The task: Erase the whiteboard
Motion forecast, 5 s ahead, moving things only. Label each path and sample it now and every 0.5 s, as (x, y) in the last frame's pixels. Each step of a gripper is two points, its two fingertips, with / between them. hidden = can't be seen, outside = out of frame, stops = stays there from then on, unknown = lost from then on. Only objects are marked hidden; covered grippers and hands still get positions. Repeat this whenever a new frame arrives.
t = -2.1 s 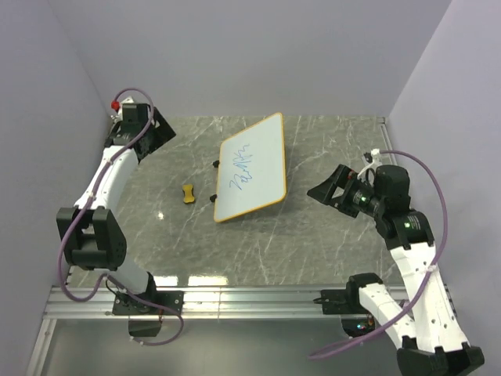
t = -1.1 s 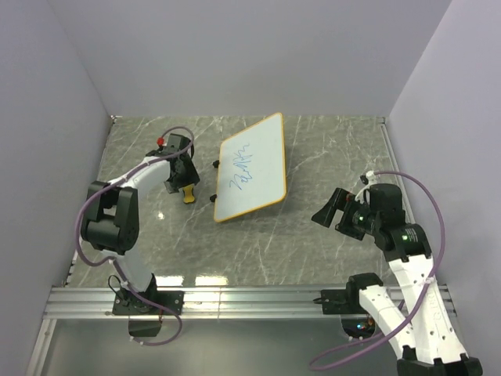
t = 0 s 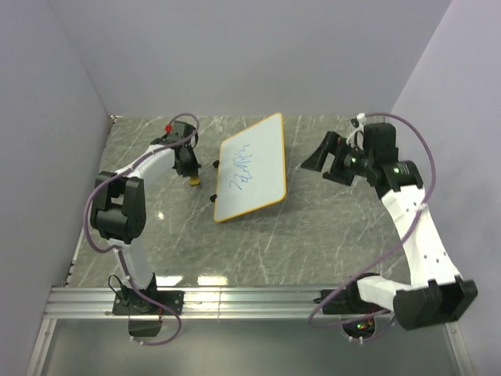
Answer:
yellow eraser: (193, 177) (225, 154) (251, 167) (253, 174) (227, 191) (231, 187) (255, 172) (246, 170) (260, 159) (239, 163) (254, 154)
robot's left gripper: (194, 174)/(195, 174) (228, 150)/(229, 150) (256, 164)/(256, 164) (255, 171)/(256, 171) (228, 189)/(229, 189) (235, 183)/(235, 182) (257, 167)/(257, 166) (232, 176)/(232, 176) (268, 153)/(269, 153) (227, 168)/(228, 168) (271, 148)/(271, 148)
robot's right gripper: (303, 165)/(322, 175) (277, 154)/(293, 165) (272, 163)/(277, 166) stops

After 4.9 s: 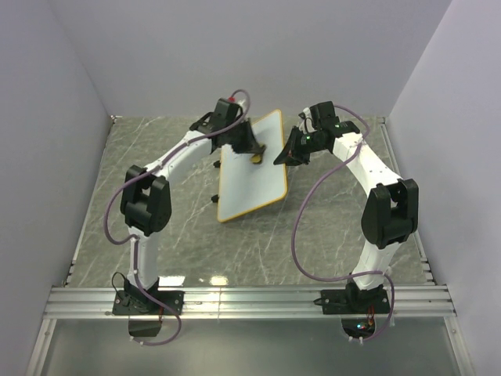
yellow eraser: (258, 154) (240, 155) (234, 155) (261, 142) (221, 155) (212, 138) (191, 172) (185, 187) stops
robot's left gripper: (261, 152)/(261, 151) (242, 153)/(243, 153) (234, 154)/(234, 153) (266, 136)/(267, 136) (226, 155)/(226, 154) (224, 129)/(224, 129) (189, 173)/(190, 173) (169, 195)/(190, 190) (171, 176)/(195, 166) (160, 153)/(186, 140) (154, 154)/(180, 140)
robot's right gripper: (276, 164)/(276, 164) (276, 164)/(276, 165) (275, 164)/(276, 164) (276, 165)/(276, 165) (275, 165)/(276, 165) (275, 166)/(276, 166) (270, 168)/(284, 176) (281, 160)/(302, 168) (305, 183)/(327, 187) (316, 202)/(337, 206) (321, 213)/(342, 217)

